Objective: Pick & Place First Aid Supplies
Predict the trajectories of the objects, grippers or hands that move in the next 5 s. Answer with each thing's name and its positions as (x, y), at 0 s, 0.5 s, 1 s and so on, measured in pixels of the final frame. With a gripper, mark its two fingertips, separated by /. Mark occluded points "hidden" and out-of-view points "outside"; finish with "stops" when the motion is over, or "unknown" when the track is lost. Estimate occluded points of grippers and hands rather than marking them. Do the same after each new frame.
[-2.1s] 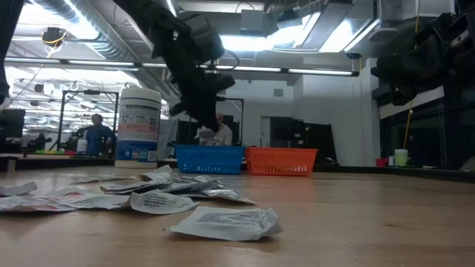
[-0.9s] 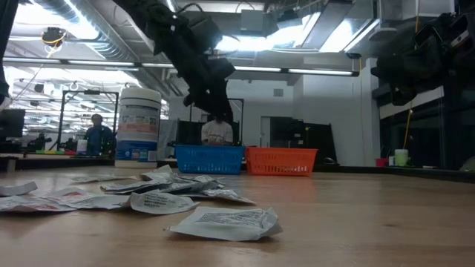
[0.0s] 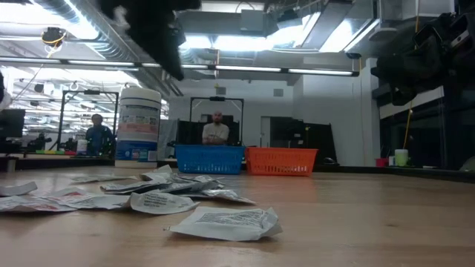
white sachet with red print: hidden hidden hidden hidden hidden hidden hidden hidden (59, 73) (135, 72) (197, 86)
robot's left gripper: (178, 79)/(171, 74) (52, 51)/(19, 33) outside outside outside outside outside outside outside (162, 75)/(162, 75) (212, 89)/(212, 88)

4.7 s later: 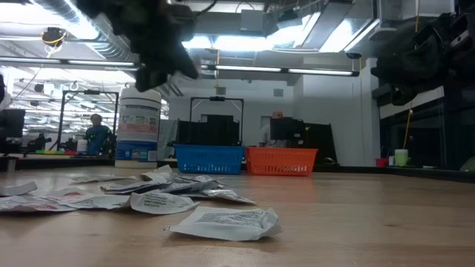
white sachet with red print: (186, 71) (204, 96) (214, 122) (220, 136) hidden hidden hidden hidden hidden hidden hidden
large wrapped bandage: (154, 179) (154, 179) (154, 179) (154, 179) (154, 179) (154, 179) (154, 179) (154, 179) (154, 179) (153, 171) (152, 164)
robot's left gripper: (196, 78)/(196, 78) (211, 101)/(211, 101) (218, 126)/(218, 126) (222, 129)/(228, 126) (223, 119)/(228, 114) (210, 118)/(207, 114) (186, 114)/(174, 109) (122, 128)/(90, 125) (147, 167)/(126, 174) (156, 182)/(144, 189) (144, 181)/(144, 181)

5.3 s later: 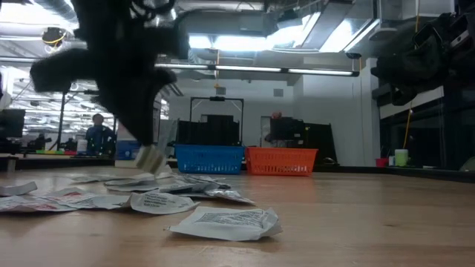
large wrapped bandage: (151, 159) (184, 145) (217, 131) (223, 146) (221, 167) (221, 176) stops
robot's left gripper: (148, 143)/(148, 143) (173, 111)/(173, 111) (218, 99)/(218, 99) (226, 133)/(226, 133) (222, 152)/(222, 152) (222, 147)/(220, 151) (223, 164)/(213, 175) (232, 164)/(224, 175) (245, 169)/(238, 181) (242, 174)/(238, 184) (236, 186)/(236, 186)

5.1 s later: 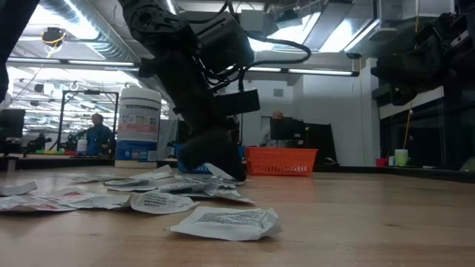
large wrapped bandage: (222, 174) (246, 149) (271, 109) (278, 90) (273, 102) (279, 124) hidden hidden hidden hidden hidden
robot's left gripper: (236, 185)/(236, 185) (256, 129)/(256, 129) (284, 73)/(284, 73) (279, 66)/(280, 66) (276, 85)/(276, 85) (284, 109)/(285, 109) (279, 113)/(280, 115) (272, 107)/(274, 110) (268, 104)/(269, 105) (276, 86)/(276, 85) (255, 70)/(251, 68)

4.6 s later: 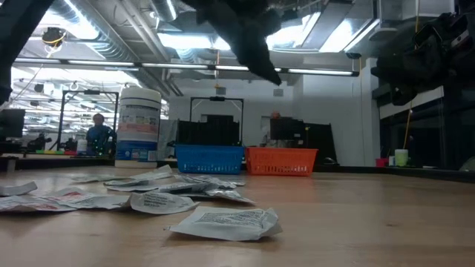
narrow wrapped bandage: (102, 179) (102, 179) (102, 179) (102, 179) (102, 179) (102, 179) (113, 162) (129, 138) (152, 116) (193, 96) (233, 75)
robot's left gripper: (279, 82)/(278, 81) (241, 71)/(236, 68) (142, 91)/(134, 89) (70, 125)/(54, 125) (88, 164)/(54, 170) (86, 186)/(60, 191) (80, 190)/(79, 190) (86, 145)/(86, 145) (141, 91)/(141, 91) (177, 69)/(177, 69) (225, 57)/(225, 57)

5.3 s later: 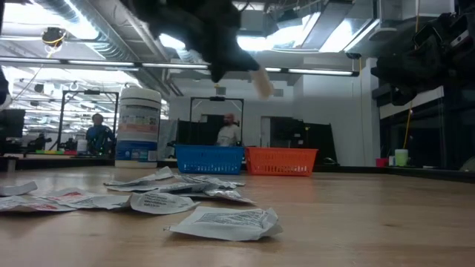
narrow wrapped bandage: (261, 82) (286, 96) (272, 128) hidden hidden hidden hidden hidden hidden hidden hidden
robot's left gripper: (258, 68)/(258, 68) (286, 88)/(286, 88) (271, 123)/(271, 123) (260, 130)/(263, 129) (264, 118)/(269, 116) (264, 89)/(268, 85) (262, 73)/(264, 69) (258, 72)/(259, 69) (257, 54)/(253, 49) (132, 65)/(112, 59) outside

